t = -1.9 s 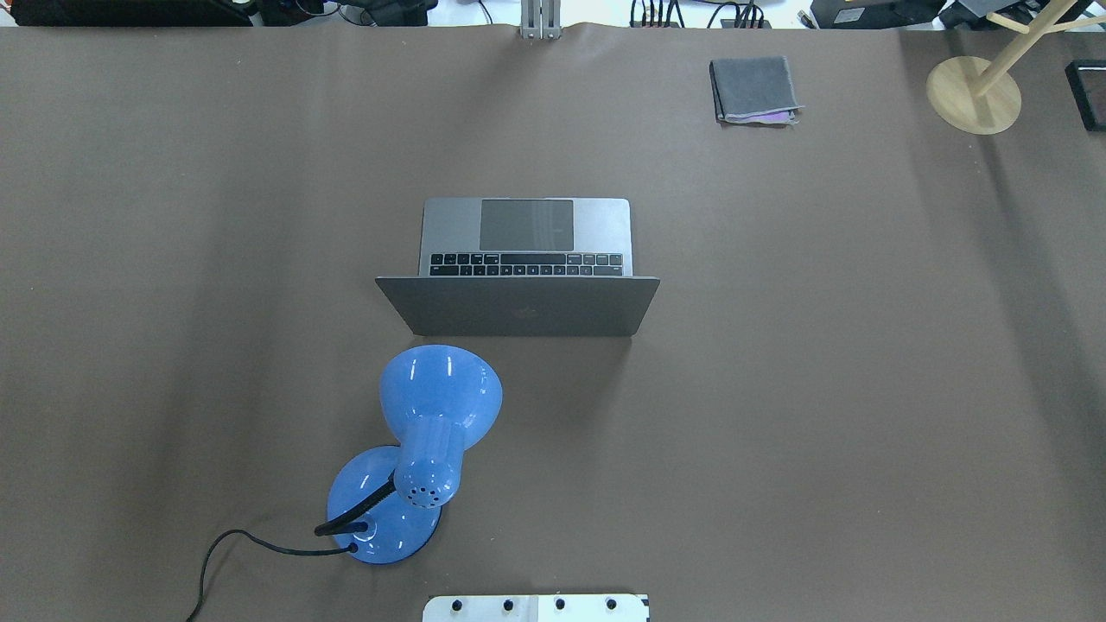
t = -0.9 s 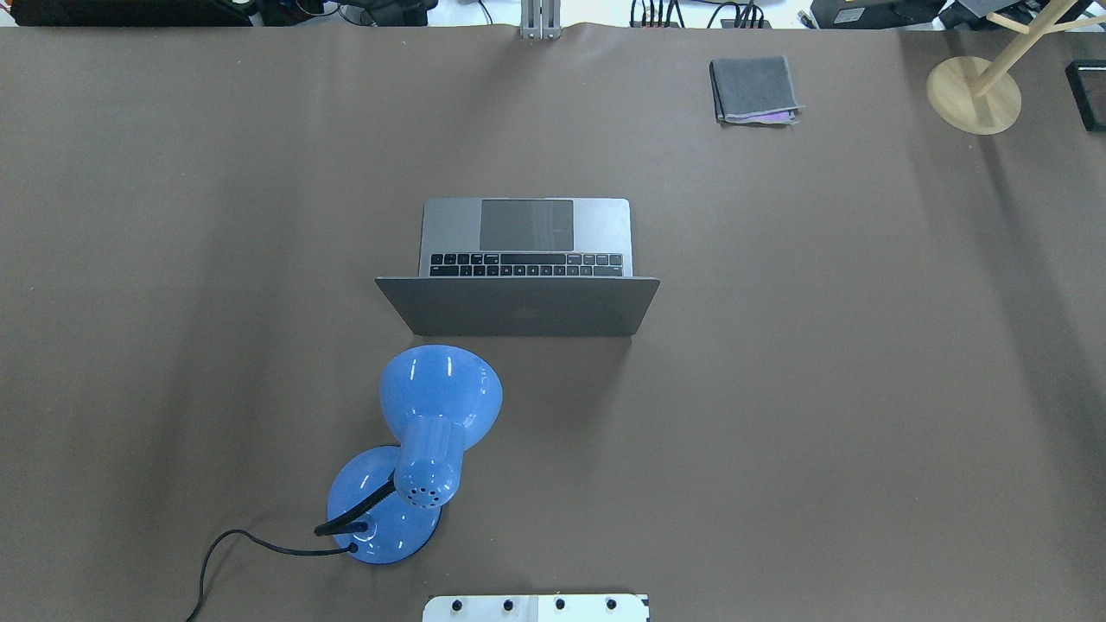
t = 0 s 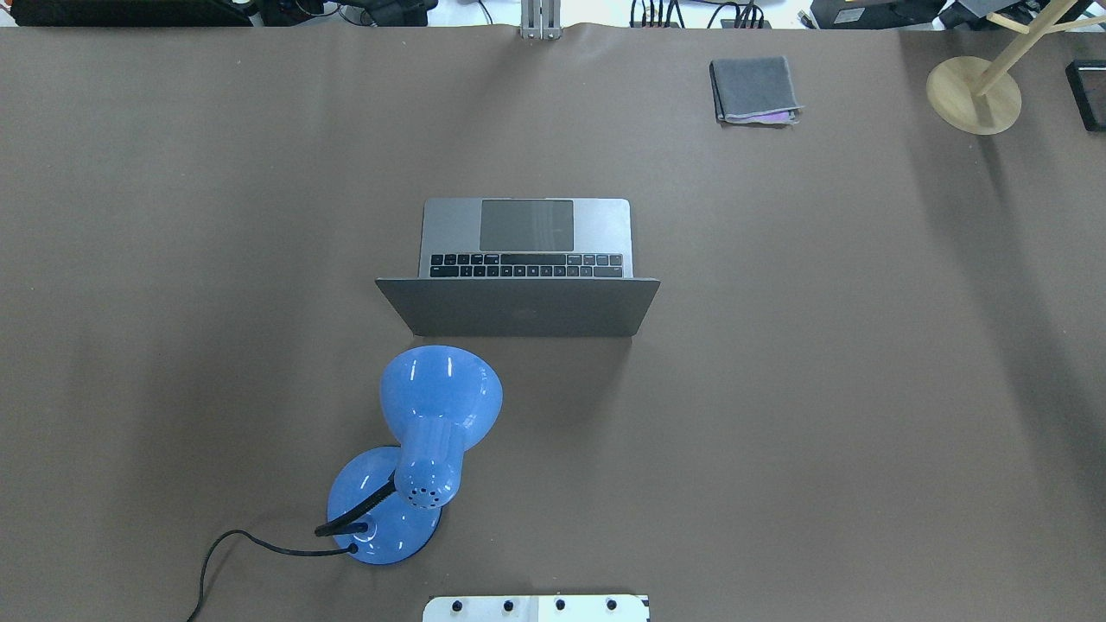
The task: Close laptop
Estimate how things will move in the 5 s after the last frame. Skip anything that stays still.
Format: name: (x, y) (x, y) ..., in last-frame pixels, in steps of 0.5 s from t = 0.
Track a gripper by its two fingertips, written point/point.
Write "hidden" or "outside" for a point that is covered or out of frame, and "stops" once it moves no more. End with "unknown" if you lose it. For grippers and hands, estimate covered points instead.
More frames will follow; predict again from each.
robot's left gripper: outside outside/(7, 142) (136, 210)/(197, 199) (236, 286)/(293, 275) (308, 338)/(318, 337) (350, 367)/(350, 367) (402, 384)/(402, 384) (446, 362)/(446, 362) (442, 279)/(442, 279) (452, 250)/(452, 250) (457, 236)/(457, 236)
robot's right gripper: outside (974, 161)/(1038, 167) (837, 206)/(900, 220) (752, 266)/(806, 281) (731, 328)/(737, 329) (699, 366)/(699, 366) (641, 371)/(641, 371) (615, 328)/(615, 328) (585, 279)/(585, 279) (566, 232)/(566, 232) (555, 196)/(555, 196)

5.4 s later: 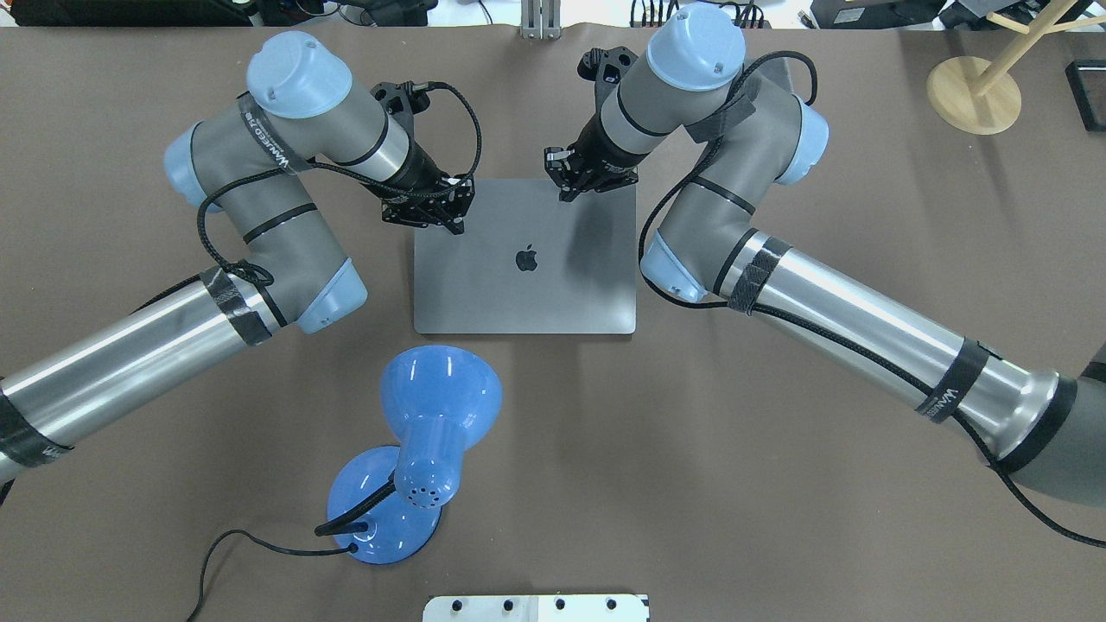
robot's left gripper: (459, 227)/(459, 227) (455, 222)/(455, 222) (448, 226)/(448, 226) (451, 227)/(451, 227) (456, 201)/(478, 195) (323, 156)/(383, 138) (91, 134)/(158, 129) outside/(8, 167) outside outside outside
robot's right gripper: (565, 196)/(565, 196) (572, 207)/(572, 207) (564, 196)/(564, 196) (569, 171)/(569, 171) (615, 126)/(619, 127) (727, 88)/(773, 99) (895, 102)/(964, 100) (1076, 179)/outside outside outside outside

